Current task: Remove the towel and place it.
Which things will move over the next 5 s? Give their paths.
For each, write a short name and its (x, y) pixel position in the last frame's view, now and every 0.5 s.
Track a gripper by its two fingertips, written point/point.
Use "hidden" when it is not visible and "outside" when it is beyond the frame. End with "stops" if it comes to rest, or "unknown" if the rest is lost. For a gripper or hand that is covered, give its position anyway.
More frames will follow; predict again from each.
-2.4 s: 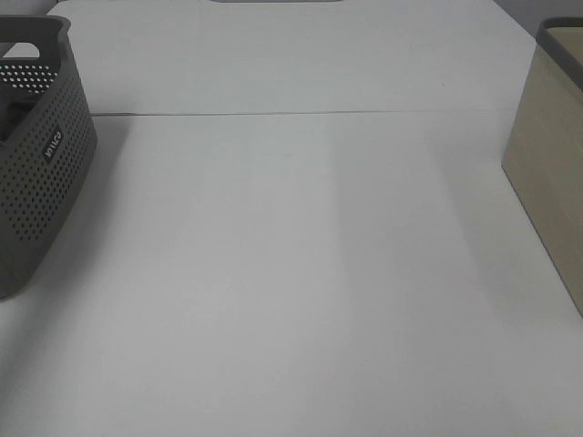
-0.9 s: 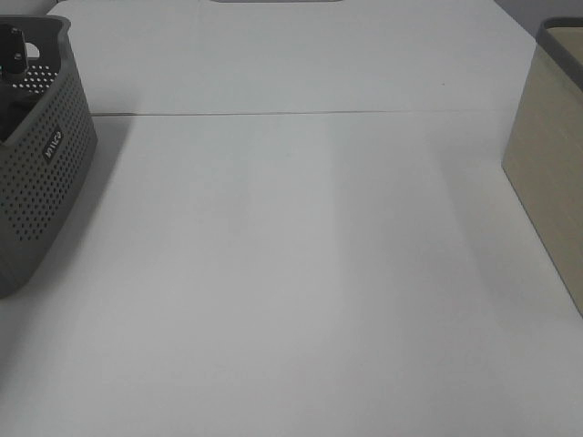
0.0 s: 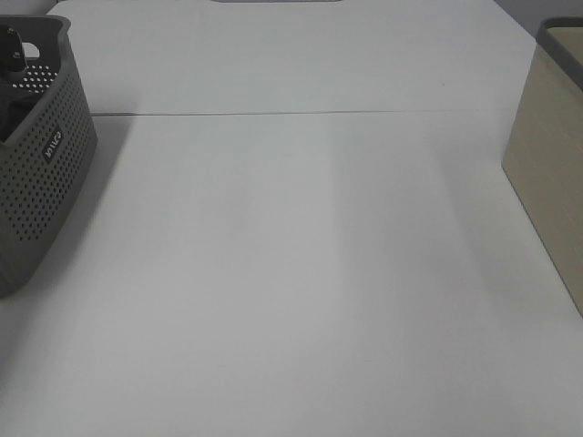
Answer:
dark grey towel: (13, 109) (14, 103) (16, 94) (32, 78) (88, 68) (146, 75) (179, 84) (205, 93) (219, 99) (226, 101) (228, 74)
right gripper: outside outside outside outside outside outside (443, 126)/(402, 197) (376, 113)/(346, 169) (343, 124)/(309, 175) (325, 147)/(311, 171) outside

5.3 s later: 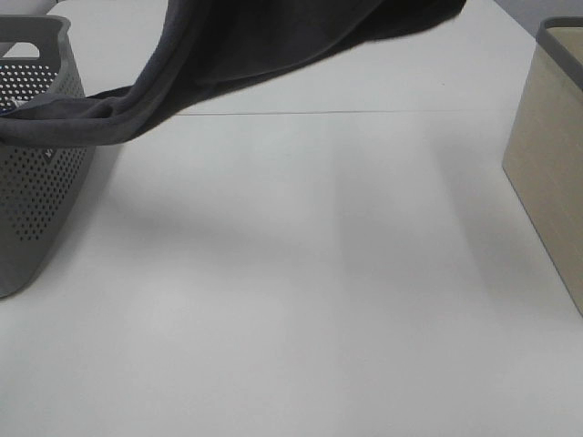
dark grey towel: (228, 51) (300, 78) (308, 77) (289, 71) (277, 72) (283, 70) (302, 70) (300, 66) (310, 68) (297, 75) (284, 88)

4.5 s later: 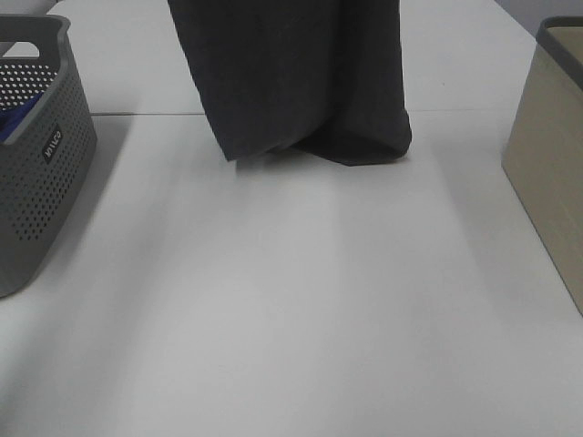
dark grey towel: (297, 76) (283, 89) (263, 100) (262, 105) (290, 169) (301, 261) (309, 313) (313, 320) stops
left gripper: outside outside outside outside (73, 150)/(87, 133) (72, 311)/(87, 294) outside outside outside outside outside

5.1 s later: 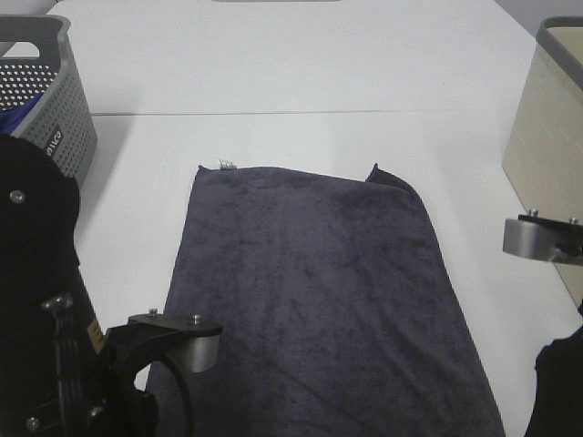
left gripper: outside (138, 290)/(220, 315) (107, 179)/(178, 185) (114, 152)/(176, 152) (136, 158)/(189, 158) (157, 167)/(207, 163) (178, 177)/(225, 168) (199, 186)/(243, 174) (207, 186)/(251, 175) (214, 186)/(256, 176) (221, 188)/(247, 181)
right gripper: outside (514, 268)/(581, 269) (454, 162)/(516, 160) (422, 144)/(475, 142) (400, 160)/(444, 160) (383, 164)/(423, 166) (367, 167)/(404, 170) (351, 169)/(385, 175) (356, 173)/(383, 177) (363, 178)/(383, 179) (369, 179)/(383, 181)

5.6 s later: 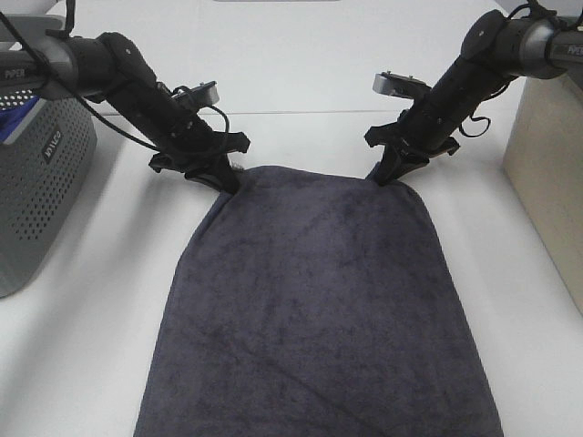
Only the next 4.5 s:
dark grey towel: (315, 320) (312, 314) (302, 292) (292, 273) (288, 272) (285, 276) (283, 279) (283, 283) (284, 287) (284, 288)
left gripper: (230, 191)/(236, 188) (220, 176)/(226, 172) (205, 134)/(210, 130) (215, 83)/(223, 78) (220, 83)/(229, 78) (223, 96)/(233, 91) (226, 107)/(237, 102) (222, 100)/(237, 92) (219, 93)/(238, 83) (150, 37)/(205, 38)
right gripper: (376, 181)/(383, 183) (378, 157)/(385, 159) (389, 110)/(394, 115) (379, 68)/(395, 80) (373, 69)/(389, 80) (369, 81)/(381, 88) (364, 90)/(374, 95) (365, 85)/(379, 87) (366, 80)/(383, 80) (403, 20)/(453, 17)

